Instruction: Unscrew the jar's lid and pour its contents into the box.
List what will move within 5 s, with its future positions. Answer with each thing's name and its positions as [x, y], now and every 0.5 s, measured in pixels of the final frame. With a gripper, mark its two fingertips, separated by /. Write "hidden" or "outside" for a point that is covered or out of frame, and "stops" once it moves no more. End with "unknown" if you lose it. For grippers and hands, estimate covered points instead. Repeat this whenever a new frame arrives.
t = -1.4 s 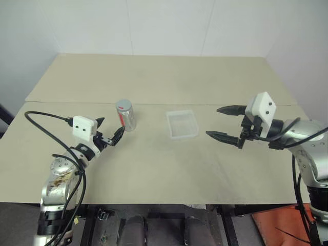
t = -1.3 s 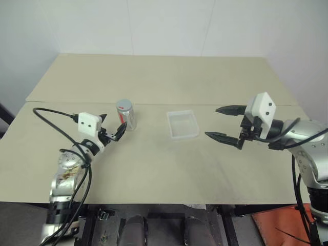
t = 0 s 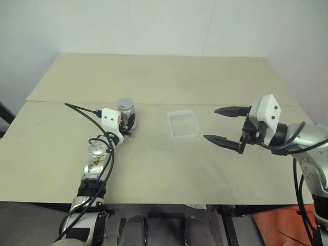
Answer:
silver jar with red stripe: [128, 116] [138, 115] [151, 116] [157, 118] [157, 121] [160, 136] [157, 137] [153, 122] [153, 122] [154, 126] [158, 137]
gray lid with red mark: [125, 104] [136, 100] [149, 99] [155, 101] [156, 104] [161, 119] [157, 120] [153, 106] [153, 106] [153, 110] [159, 121]
left gripper: [119, 110]/[135, 114] [136, 109]/[147, 117] [154, 109]/[160, 122] [159, 111]/[165, 124] [159, 114]/[164, 128] [165, 129]/[167, 146] [160, 129]/[163, 144] [155, 115]/[161, 128] [155, 115]/[161, 128] [156, 118]/[161, 132] [161, 129]/[164, 145]
right gripper: [214, 111]/[203, 135] [186, 96]/[176, 120] [159, 85]/[149, 108] [152, 90]/[142, 110] [149, 96]/[143, 114] [149, 111]/[152, 133] [146, 102]/[146, 128] [156, 85]/[140, 107] [152, 92]/[137, 110] [150, 99]/[139, 115] [149, 111]/[150, 131]

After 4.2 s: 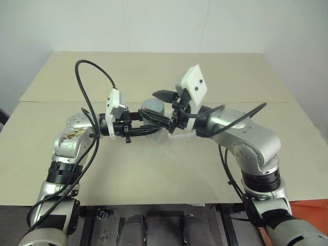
silver jar with red stripe: [153, 122] [154, 128] [161, 143] [155, 140] [152, 133] [153, 124] [152, 122] [151, 124] [148, 125] [150, 122] [155, 119]
gray lid with red mark: [153, 107] [153, 112] [163, 126] [156, 124] [152, 117] [153, 108] [152, 107] [151, 109] [147, 110] [150, 107] [155, 103]
left gripper: [155, 115]/[161, 128] [156, 120]/[160, 134] [165, 135]/[166, 152] [159, 133]/[161, 149] [155, 125]/[159, 140] [154, 117]/[160, 129] [153, 115]/[160, 127] [152, 117]/[158, 129] [149, 118]/[155, 130] [151, 115]/[158, 127] [156, 112]/[163, 123]
right gripper: [152, 94]/[138, 111] [149, 102]/[140, 118] [149, 118]/[156, 140] [152, 111]/[157, 138] [154, 102]/[151, 127] [156, 94]/[141, 114] [155, 93]/[138, 111] [157, 97]/[141, 116] [168, 96]/[152, 115] [169, 94]/[154, 114] [160, 89]/[143, 108]

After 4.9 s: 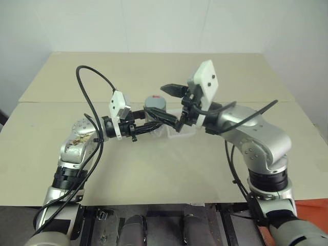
silver jar with red stripe: [156, 119] [153, 120] [150, 121] [147, 123] [144, 125] [145, 121] [149, 122] [149, 122] [149, 127] [151, 143] [149, 127]
gray lid with red mark: [155, 103] [153, 104] [150, 106] [147, 108] [143, 109] [144, 104] [148, 107] [148, 106] [150, 102] [165, 85] [183, 100]
left gripper: [156, 112]/[163, 123] [154, 113]/[161, 125] [151, 114]/[158, 126] [148, 116]/[155, 129] [145, 118]/[151, 130] [147, 114]/[153, 126] [151, 115]/[156, 129] [151, 115]/[157, 129] [151, 120]/[156, 133] [153, 138]/[156, 151] [149, 122]/[155, 134]
right gripper: [160, 88]/[143, 108] [159, 90]/[142, 110] [158, 92]/[141, 111] [166, 98]/[151, 117] [175, 103]/[163, 122] [167, 97]/[155, 117] [151, 95]/[139, 115] [146, 96]/[134, 114] [146, 93]/[136, 107] [160, 75]/[150, 91] [183, 88]/[171, 102]

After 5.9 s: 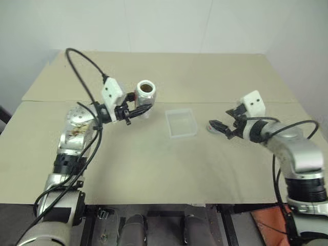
silver jar with red stripe: [145, 98] [172, 79] [187, 96] [177, 85] [151, 84] [144, 94] [143, 102] [142, 109] stops
small brown pellet: hidden hidden [188, 121] [189, 128] stops
left gripper: [142, 95]/[153, 105] [173, 81]/[179, 72] [189, 94]/[196, 95] [178, 86]/[186, 81] [147, 83]/[157, 82] [136, 92]/[152, 97] [134, 102]/[154, 108] [133, 110]/[156, 117] [127, 111]/[143, 126] [122, 111]/[131, 135] [119, 111]/[124, 140]
right gripper: [225, 112]/[209, 121] [215, 110]/[203, 125] [212, 106]/[200, 121] [211, 106]/[199, 120] [208, 108]/[198, 125] [207, 110]/[197, 129] [206, 111]/[196, 131] [205, 112]/[196, 132] [209, 114]/[200, 135] [212, 116]/[204, 137] [215, 119]/[206, 140]

